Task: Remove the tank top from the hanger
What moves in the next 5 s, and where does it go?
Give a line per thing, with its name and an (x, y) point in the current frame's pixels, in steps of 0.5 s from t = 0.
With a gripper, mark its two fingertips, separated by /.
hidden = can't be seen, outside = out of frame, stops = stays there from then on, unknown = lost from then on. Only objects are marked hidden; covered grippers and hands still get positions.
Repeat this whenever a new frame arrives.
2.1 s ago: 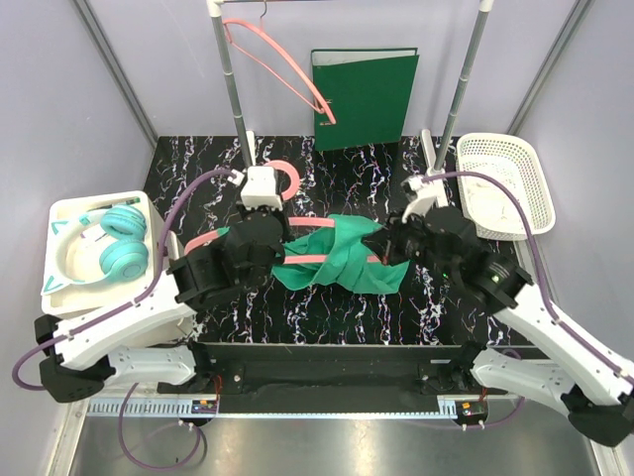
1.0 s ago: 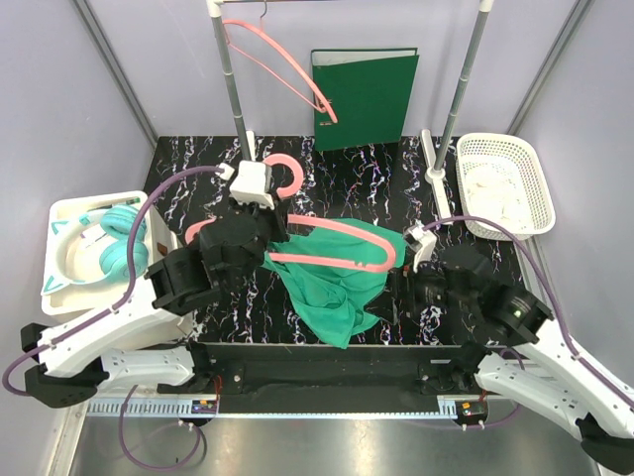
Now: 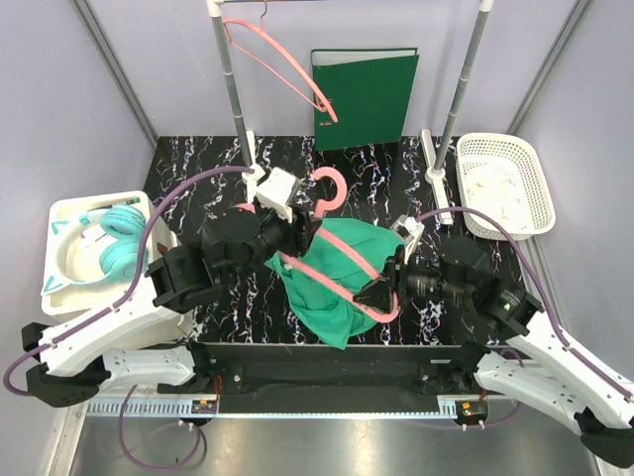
green tank top: (336, 276) (345, 276) (350, 274) (350, 275) (347, 271) (342, 273) stops
thick pink plastic hanger: (315, 252) (358, 255) (385, 251) (385, 256) (385, 267) (397, 257) (394, 184) (367, 107) (337, 82) (312, 70) (305, 70)
robot's left gripper: (301, 209)/(320, 219) (282, 221)/(309, 235) (300, 218)/(329, 229) (325, 207)/(348, 216) (325, 201)/(325, 201) (280, 204)/(280, 204) (282, 239)/(282, 239) (286, 252)/(286, 252) (292, 256)/(292, 256) stops
robot's right gripper: (355, 296)/(361, 289) (374, 301)/(381, 294) (388, 299)/(393, 291) (390, 307)/(394, 298) (394, 317)/(396, 308) (419, 319)/(422, 309) (365, 220)/(378, 216) (352, 151)/(365, 147) (340, 116)/(347, 113) (318, 92)/(321, 94) (316, 93)/(319, 96)

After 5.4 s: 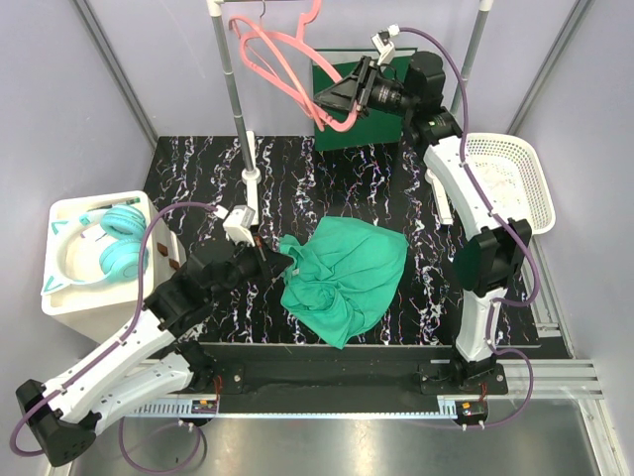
green tank top: (343, 278) (343, 278) (343, 278) (343, 278) (344, 278) (345, 279) (342, 280) (339, 281) (365, 266) (434, 197) (485, 181)
thick pink plastic hanger: (300, 70) (314, 63) (319, 62) (333, 69) (336, 65) (345, 62) (344, 64) (342, 65) stops
robot's left gripper: (292, 259)/(292, 259) (293, 260)/(293, 260) (293, 260)/(293, 260) (293, 260)/(293, 260) (305, 266)/(305, 266) (333, 268)/(334, 269) (312, 265)/(335, 271) (287, 261)/(310, 267) (286, 261)/(309, 267) (285, 263)/(308, 270) (287, 263)/(310, 273)
robot's right gripper: (316, 99)/(320, 103) (322, 83)/(325, 86) (323, 79)/(327, 82) (324, 100)/(329, 101) (344, 126)/(366, 130) (381, 207)/(408, 215) (351, 260)/(377, 263) (333, 277)/(356, 273) (366, 265)/(366, 265) (455, 163)/(455, 163) (534, 120)/(534, 120)

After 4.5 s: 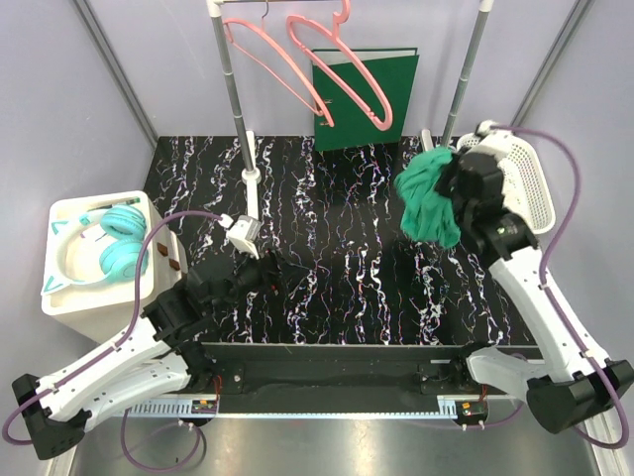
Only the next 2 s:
green tank top: (432, 197) (483, 182) (496, 182) (491, 187) (491, 187)
robot's left gripper: (285, 262)/(308, 269) (287, 264)/(310, 273) (290, 262)/(313, 272) (295, 262)/(317, 271) (296, 275)/(318, 281)
robot's right gripper: (447, 170)/(447, 170) (531, 119)/(531, 119) (497, 156)/(497, 156) (477, 180)/(505, 197) (387, 242)/(409, 252)

